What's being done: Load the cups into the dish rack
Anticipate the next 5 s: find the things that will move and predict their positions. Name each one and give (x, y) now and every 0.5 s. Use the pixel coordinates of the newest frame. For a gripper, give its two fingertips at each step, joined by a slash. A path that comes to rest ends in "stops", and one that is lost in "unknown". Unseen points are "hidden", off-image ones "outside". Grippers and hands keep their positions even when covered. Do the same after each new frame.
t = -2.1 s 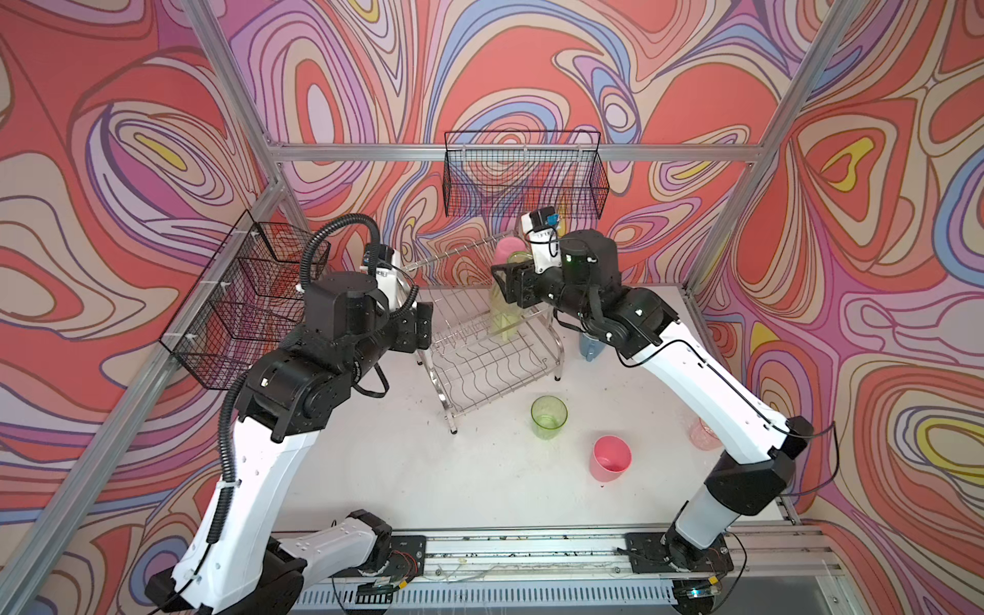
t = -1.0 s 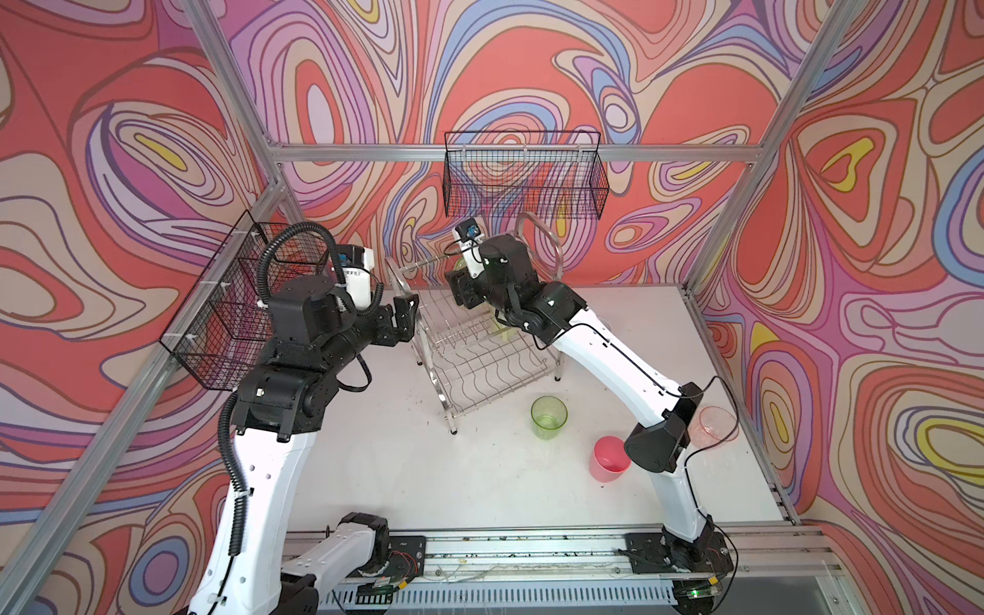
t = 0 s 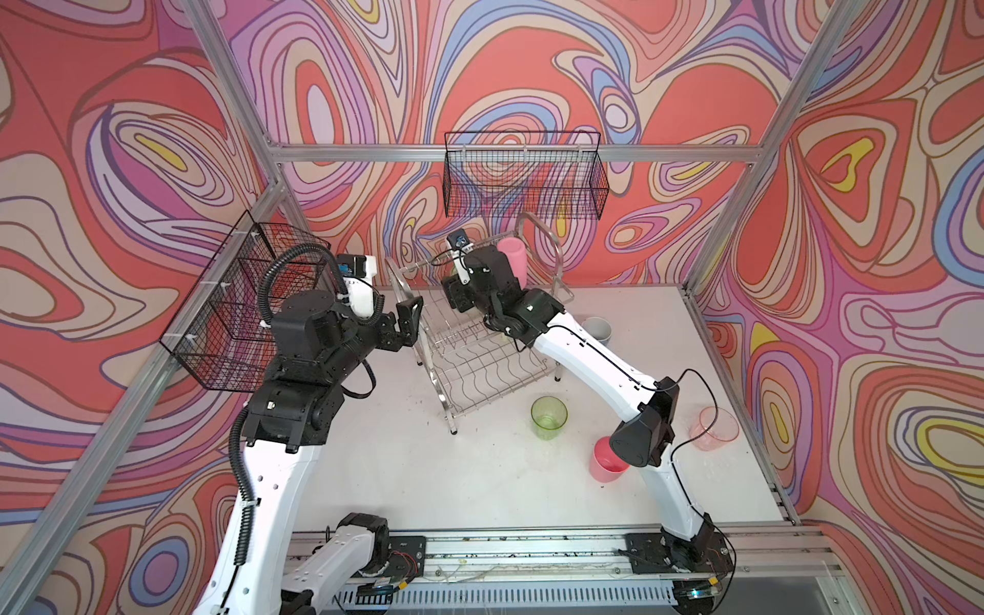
robot's left gripper: (380, 294)/(421, 300) (379, 294)/(420, 300) (378, 295)/(421, 300) (377, 301)/(422, 306) (402, 308)/(444, 318) (450, 326)/(488, 352) (477, 352)/(509, 383) (497, 371)/(525, 407) (497, 373)/(525, 409) (499, 373)/(526, 410) (521, 390)/(545, 429)
robot's right gripper: (445, 278)/(473, 264) (441, 281)/(473, 264) (437, 281)/(472, 260) (454, 257)/(494, 236) (567, 254)/(609, 248) (622, 333)/(659, 337) (619, 396)/(651, 401) (614, 396)/(643, 404) (600, 376)/(626, 385) (595, 374)/(617, 380) (595, 383)/(616, 388)

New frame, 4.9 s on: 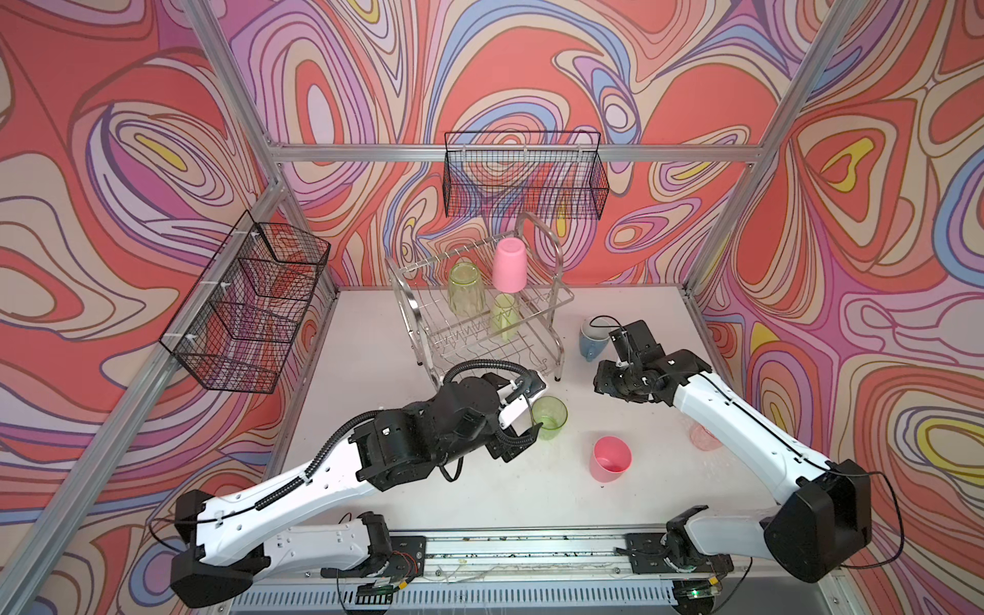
short green tumbler: (547, 417) (547, 417) (547, 417) (547, 417) (547, 417) (552, 407) (559, 398) (564, 392) (565, 391) (563, 395) (561, 399)
robot's left gripper: (515, 385)/(541, 424) (523, 404)/(549, 442) (502, 415)/(531, 448) (501, 418)/(531, 450) (500, 421)/(531, 452) (501, 425)/(534, 453) (515, 438)/(550, 460) (513, 449)/(548, 454) (515, 450)/(541, 435) (525, 432)/(534, 405) (538, 421)/(542, 392)
robot's right gripper: (595, 381)/(617, 387) (579, 386)/(597, 388) (560, 401)/(575, 399) (557, 405)/(569, 403) (557, 407)/(563, 406) (564, 403)/(564, 403) (574, 393)/(574, 393) stops

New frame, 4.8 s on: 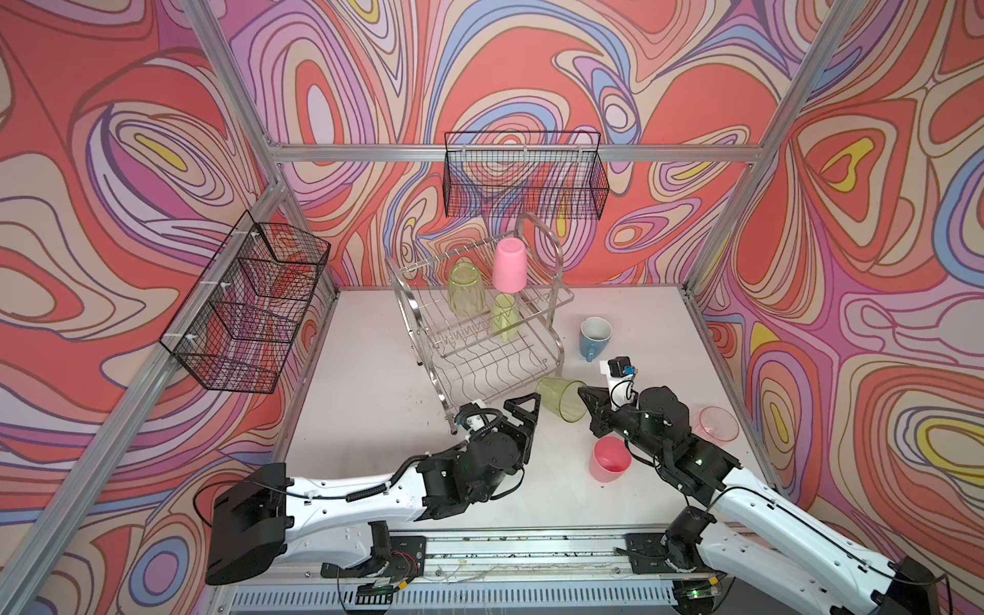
short green tumbler: (561, 398) (560, 400) (559, 399) (558, 398) (557, 397) (555, 398) (553, 400) (543, 404) (534, 400) (531, 389) (533, 384)
robot's left gripper: (533, 424)/(539, 395) (548, 415)/(549, 385) (558, 406)/(555, 376) (560, 401)/(555, 374) (563, 397)/(557, 368) (554, 397)/(548, 368) (555, 397)/(551, 371) (545, 392)/(543, 369) (530, 385)/(542, 368) (526, 382)/(551, 376) (526, 373)/(556, 378)
robot's right gripper: (579, 390)/(579, 390) (576, 391)/(576, 391) (573, 389)/(573, 389) (573, 386)/(573, 386) (570, 388)/(570, 388) (568, 390)/(568, 390) (564, 390)/(564, 390) (556, 394)/(567, 385) (566, 389)/(581, 381) (581, 376)/(599, 373) (586, 376)/(604, 373)

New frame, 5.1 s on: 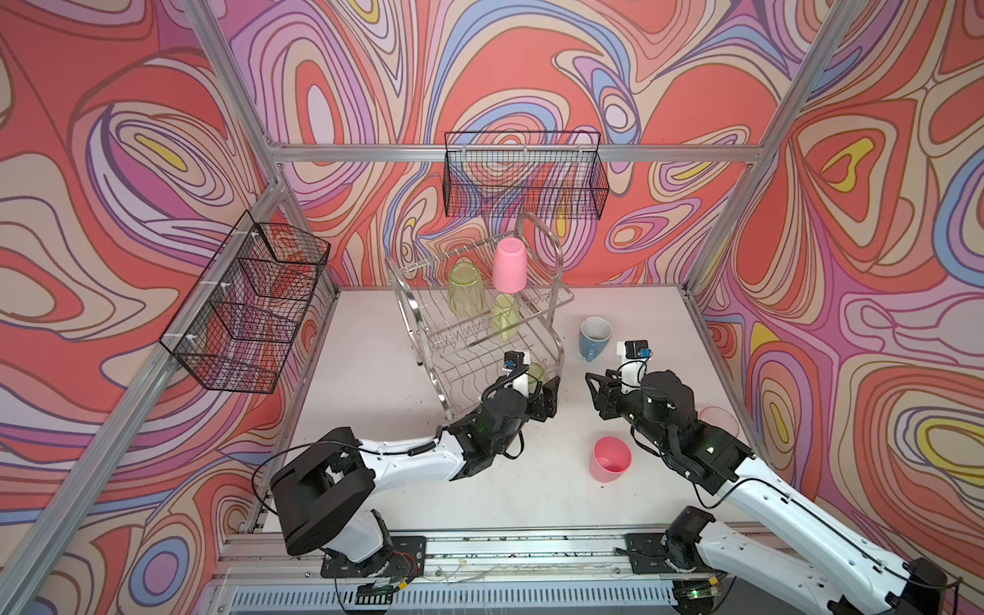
short green tumbler: (534, 383) (532, 374) (531, 365) (527, 357) stops
robot's left gripper: (527, 371)/(558, 378) (526, 358)/(557, 366) (519, 354)/(550, 362) (510, 344)/(539, 351) (512, 338)/(540, 346) (510, 333)/(537, 341) (512, 331)/(538, 339) (512, 331)/(542, 340) (510, 331)/(543, 343) (507, 343)/(540, 357) (508, 346)/(541, 362)

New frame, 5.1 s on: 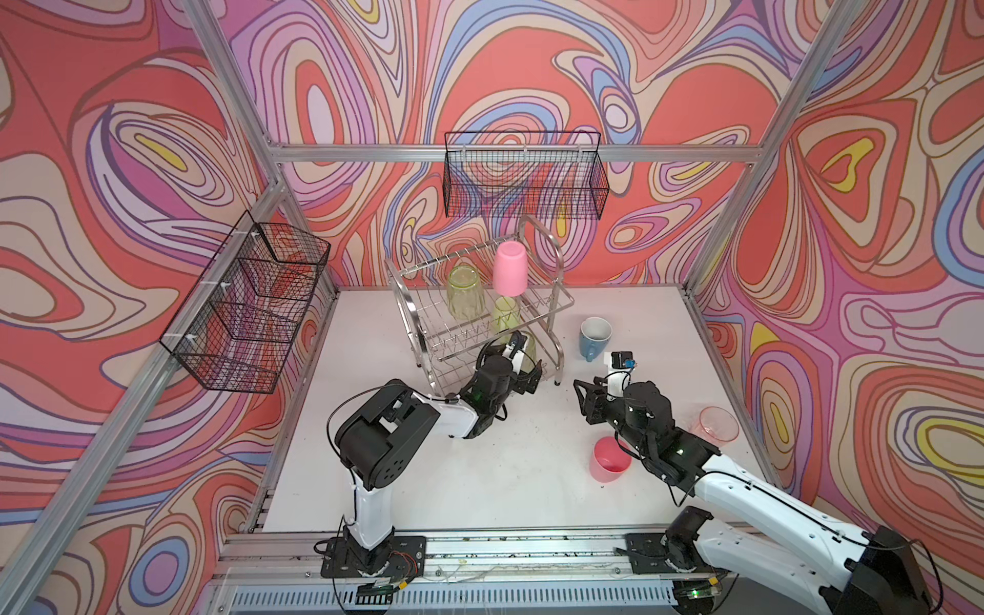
robot's left gripper: (509, 345)/(541, 361) (512, 345)/(546, 360) (511, 345)/(546, 359) (507, 347)/(542, 358) (506, 345)/(540, 355) (506, 341)/(539, 354) (504, 341)/(539, 351) (503, 352)/(538, 354) (505, 355)/(540, 353) (515, 357)/(551, 357) (526, 362)/(563, 370)
robot's right gripper: (575, 382)/(592, 380) (574, 383)/(591, 381) (573, 384)/(590, 381) (572, 384)/(589, 381) (572, 383)/(589, 381) (572, 382)/(588, 380) (571, 383)/(588, 380) (571, 383)/(587, 380) (573, 381)/(589, 379) (575, 380)/(592, 377) (581, 362)/(598, 364)

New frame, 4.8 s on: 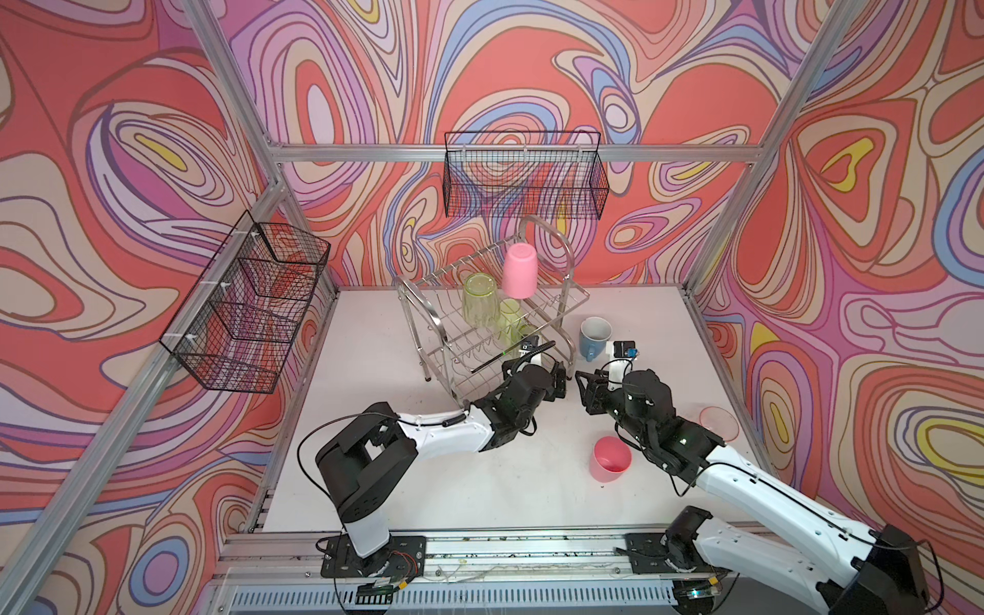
blue mug: (593, 338) (593, 338) (593, 338) (593, 338) (593, 338) (593, 339) (591, 338) (597, 344) (610, 354) stops
robot's left gripper: (525, 358)/(562, 364) (530, 375)/(566, 391) (536, 399)/(569, 426) (532, 410)/(562, 440) (527, 412)/(557, 443) (527, 413)/(557, 443) (525, 412)/(555, 443) (524, 413)/(554, 443) (521, 417)/(553, 445) (538, 420)/(573, 444) (550, 426)/(582, 428)
robot's right gripper: (576, 373)/(593, 373) (593, 354)/(609, 358) (594, 342)/(609, 347) (600, 331)/(613, 335) (603, 327)/(615, 330) (603, 332)/(611, 334) (606, 331)/(608, 331) (609, 338)/(610, 338) (630, 352)/(631, 352) (639, 359)/(639, 359) (637, 358)/(638, 359)

